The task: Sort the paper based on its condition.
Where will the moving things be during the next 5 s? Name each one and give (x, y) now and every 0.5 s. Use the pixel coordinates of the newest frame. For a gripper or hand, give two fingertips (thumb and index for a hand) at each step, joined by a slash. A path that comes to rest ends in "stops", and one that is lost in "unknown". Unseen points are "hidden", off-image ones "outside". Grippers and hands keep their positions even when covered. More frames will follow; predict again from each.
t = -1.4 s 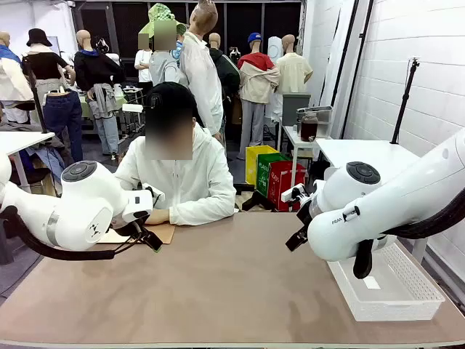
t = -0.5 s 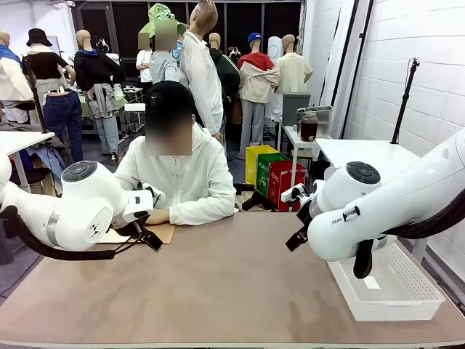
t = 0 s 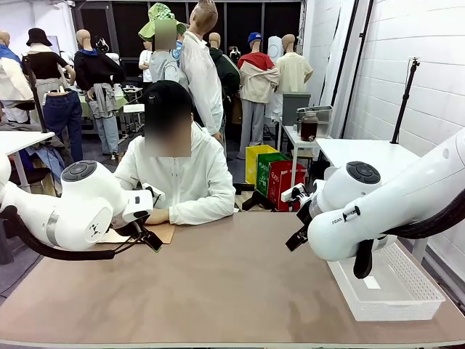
orange pencil: hidden hidden hidden (97, 204) (103, 213) (109, 218) stops
hand on the left: outside outside outside (108, 214)/(108, 220) (115, 223)/(116, 229) (119, 227)/(120, 235) (120, 228)/(122, 236) (121, 229)/(122, 236) (120, 229)/(121, 236) stops
hand on the right: (137, 214)/(131, 221) (136, 213)/(131, 221) (135, 213)/(130, 222) (134, 212)/(130, 222) (134, 214)/(129, 231) (135, 214)/(128, 236) stops
robot's left gripper: (160, 251)/(140, 238) (157, 247)/(137, 234) (148, 231)/(128, 218) (143, 211)/(122, 199) (141, 198)/(119, 186) stops
robot's right gripper: (310, 236)/(290, 250) (307, 233)/(287, 246) (306, 215)/(286, 228) (307, 194)/(287, 207) (304, 181)/(285, 193) (299, 177)/(281, 189) stops

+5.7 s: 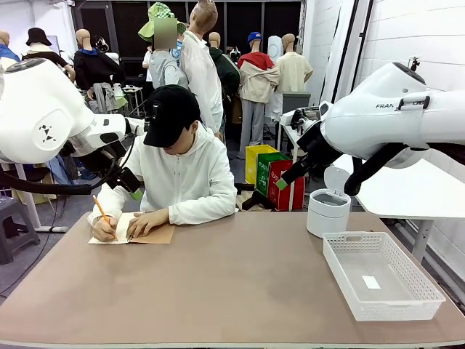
orange pencil: (105, 217) (100, 218) (100, 218) (100, 218) (99, 218) (97, 217) (94, 217) (96, 217) (95, 217) (93, 217) (91, 217)
hand on the left: (114, 229)/(114, 236) (111, 230)/(110, 236) (111, 230)/(110, 236) (110, 230)/(110, 236) (109, 230)/(108, 236) (107, 229)/(106, 236) (105, 229)/(103, 236) (105, 230)/(104, 236) (105, 230)/(102, 236) (101, 230)/(100, 236) (100, 230)/(98, 236)

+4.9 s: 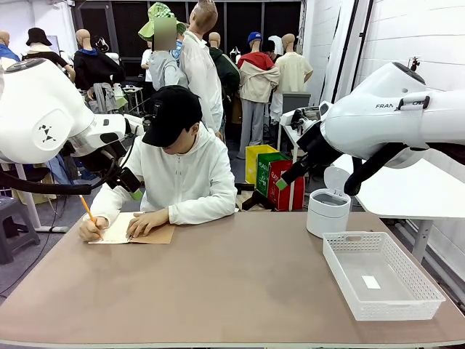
orange pencil: (92, 217) (90, 217) (89, 217) (88, 217) (86, 217) (88, 212) (116, 214) (138, 220) (176, 224) (195, 234) (195, 234)
hand on the left: (100, 230)/(99, 236) (98, 230)/(96, 236) (96, 230)/(94, 236) (94, 230)/(92, 236) (93, 230)/(91, 236) (81, 217)/(70, 221) (105, 214)/(101, 220) (116, 221)/(116, 228) (114, 225)/(110, 233) (119, 229)/(114, 241) (124, 228)/(119, 238)
hand on the right: (134, 214)/(127, 237) (134, 214)/(127, 237) (134, 214)/(127, 237) (134, 214)/(127, 237) (134, 214)/(127, 237) (134, 214)/(127, 237) (137, 206)/(131, 228) (141, 216)/(145, 224) (174, 220)/(180, 225) (181, 227)/(188, 230) (154, 222)/(149, 236)

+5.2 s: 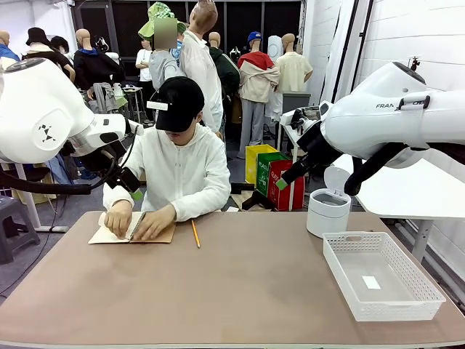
cream sheet of paper: (120, 225) (123, 221) (126, 217) (140, 204) (153, 194) (151, 196) (151, 199) (150, 195) (152, 186) (158, 189) (163, 189)
hand on the left: (126, 228)/(121, 236) (136, 222)/(130, 230) (145, 217)/(139, 224) (164, 198)/(161, 207) (174, 185)/(171, 193) (166, 184)/(163, 192) (162, 187)/(159, 194) (157, 184)/(155, 191) (150, 176)/(149, 184) (152, 185)/(153, 190) (159, 183)/(159, 191)
hand on the right: (143, 220)/(134, 238) (142, 223)/(133, 240) (142, 226)/(133, 241) (142, 226)/(133, 241) (142, 226)/(133, 241) (142, 226)/(133, 241) (142, 226)/(133, 241) (146, 213)/(138, 228) (157, 194)/(151, 204) (173, 190)/(168, 193) (172, 187)/(164, 193)

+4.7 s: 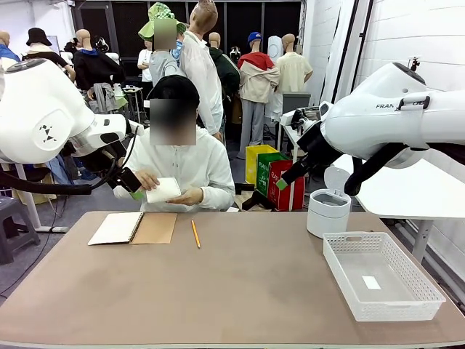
cream sheet of paper: (163, 190) (163, 189) (163, 191) (159, 189) (155, 189) (161, 198) (185, 217) (199, 265) (208, 266) stops
hand on the left: (156, 180)/(155, 188) (160, 184)/(162, 193) (161, 182)/(168, 196) (155, 182)/(163, 193) (149, 179)/(153, 193) (145, 179)/(144, 196) (147, 190)/(146, 198) (134, 194)/(133, 202) (130, 199)/(128, 207) stops
hand on the right: (179, 193)/(166, 201) (167, 183)/(163, 188) (159, 179)/(152, 186) (157, 180)/(150, 186) (156, 183)/(148, 189) (161, 193)/(157, 202) (178, 212)/(183, 225) (187, 234)/(207, 245) (191, 218)/(205, 225) (184, 222)/(198, 227) (188, 221)/(198, 226)

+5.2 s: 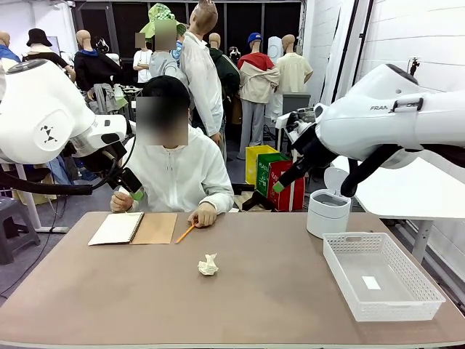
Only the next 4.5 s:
orange pencil: (187, 232) (167, 209) (151, 211) (154, 198) (149, 195) (136, 197) (118, 200) (109, 205) (106, 212) (103, 220)
hand on the left: (131, 200)/(127, 209) (138, 208)/(131, 216) (142, 207)/(133, 215) (148, 194)/(143, 202) (143, 194)/(138, 202) (129, 198)/(125, 206) (119, 203)/(117, 212) (117, 211)/(117, 219) (118, 220)/(118, 227) (120, 229)/(120, 236)
hand on the right: (190, 221)/(198, 226) (163, 208)/(169, 216) (155, 209)/(150, 221) (160, 191)/(154, 200) (159, 192)/(156, 199) (159, 191)/(157, 197) outside outside outside outside
robot's right gripper: (293, 178)/(276, 189) (265, 193)/(252, 207) (250, 209)/(240, 225) (250, 209)/(241, 225) (240, 218)/(231, 235) (221, 235)/(214, 252) (214, 250)/(211, 269) stops

